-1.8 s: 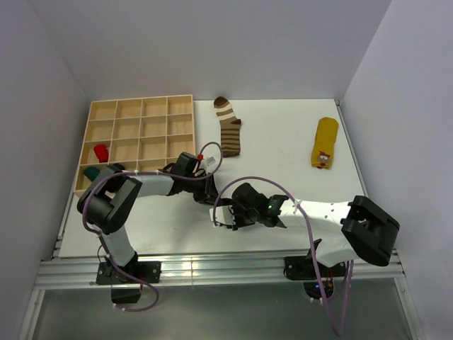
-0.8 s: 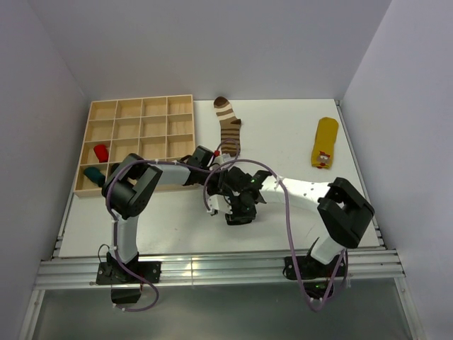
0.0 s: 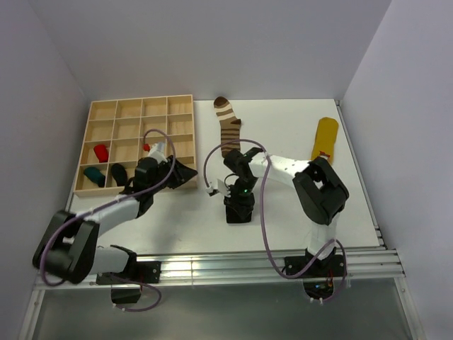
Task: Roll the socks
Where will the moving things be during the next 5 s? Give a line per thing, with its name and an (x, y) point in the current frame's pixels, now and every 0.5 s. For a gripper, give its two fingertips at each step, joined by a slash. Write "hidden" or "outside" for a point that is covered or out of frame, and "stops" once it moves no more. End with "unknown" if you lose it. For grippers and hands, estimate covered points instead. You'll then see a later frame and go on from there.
black sock: (239, 212) (239, 211) (245, 213) (248, 214) stops
robot's left gripper: (191, 174)/(196, 171) (201, 182)/(209, 184) (229, 191)/(237, 198) (231, 194)/(238, 201) (234, 205)/(239, 212) (240, 215)/(244, 222) (244, 214)/(248, 220) (246, 215)/(247, 217) (247, 214)/(247, 214) (250, 212)/(250, 212) (250, 211)/(250, 211)
robot's right gripper: (242, 218)/(242, 215) (243, 216)/(243, 214) (248, 219)/(248, 218) (252, 220)/(252, 219) (251, 220)/(252, 219) (251, 220)/(251, 219) (251, 220)/(251, 219) (250, 220)/(251, 218) (250, 215)/(252, 213) (248, 201)/(250, 196) (259, 192)/(262, 187)

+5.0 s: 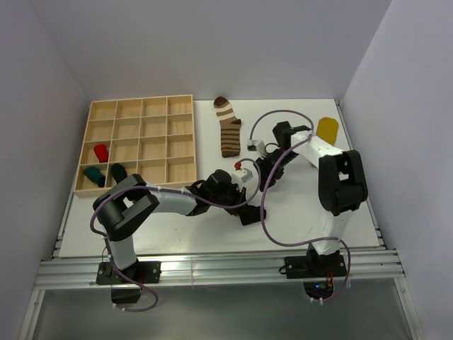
robot's left gripper: (250, 211)/(250, 211) (248, 210)/(248, 210) (247, 210)/(247, 210) (247, 210)/(247, 210) (247, 210)/(247, 210) (240, 207)/(241, 207) (220, 189)/(222, 189) (198, 172)/(203, 172) (210, 185)/(218, 189) (228, 200)/(236, 209) (237, 206)/(245, 217)
robot's right gripper: (260, 190)/(264, 185) (263, 193)/(267, 185) (264, 207)/(266, 193) (257, 220)/(256, 203) (254, 219)/(253, 205) (250, 213)/(250, 208) (248, 212)/(247, 207) (246, 211)/(246, 206) (246, 211)/(246, 206) (246, 211)/(246, 207) (246, 215)/(246, 211)

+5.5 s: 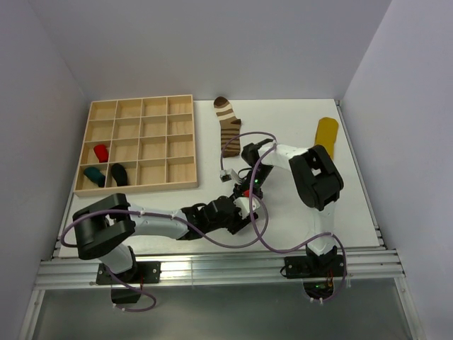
black sock: (245, 206) hidden hidden hidden hidden hidden hidden hidden (226, 176) hidden (103, 137)
robot's left gripper: (240, 208)/(247, 220) (242, 207)/(248, 220) (240, 205)/(246, 219) (239, 204)/(246, 219) (243, 209)/(248, 223) (245, 216)/(247, 220) (247, 213)/(250, 218) (241, 210)/(244, 215) (194, 161)/(200, 163) (118, 161)/(123, 159) (104, 147)/(108, 145)
robot's right gripper: (247, 216)/(247, 214) (247, 216)/(248, 214) (247, 216)/(248, 214) (247, 217)/(248, 214) (249, 218)/(249, 216) (251, 219)/(251, 217) (259, 204)/(260, 201) (267, 193)/(269, 189) (270, 183)/(273, 179) (269, 176)/(272, 173) (267, 177)/(270, 174)

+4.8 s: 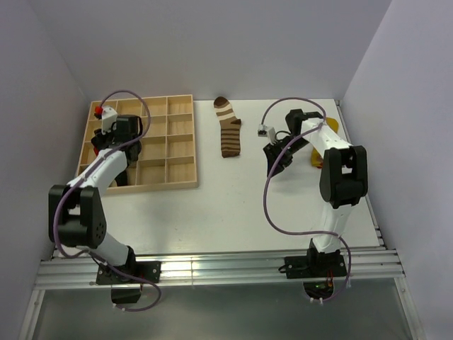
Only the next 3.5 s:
black sock: (98, 140) hidden (128, 153) (128, 153) (127, 152) (126, 151) stops
robot's left gripper: (100, 150)/(105, 147) (116, 154)/(120, 152) (124, 156)/(129, 154) (123, 158)/(130, 155) (121, 158)/(133, 152) (112, 152)/(130, 143) (160, 119)/(183, 114) (212, 132)/(232, 134)
robot's right gripper: (268, 177)/(271, 174) (267, 178)/(270, 175) (268, 181)/(271, 178) (269, 184)/(272, 181) (269, 184)/(272, 181) (268, 182)/(272, 179) (268, 160)/(274, 156) (273, 139)/(284, 132)

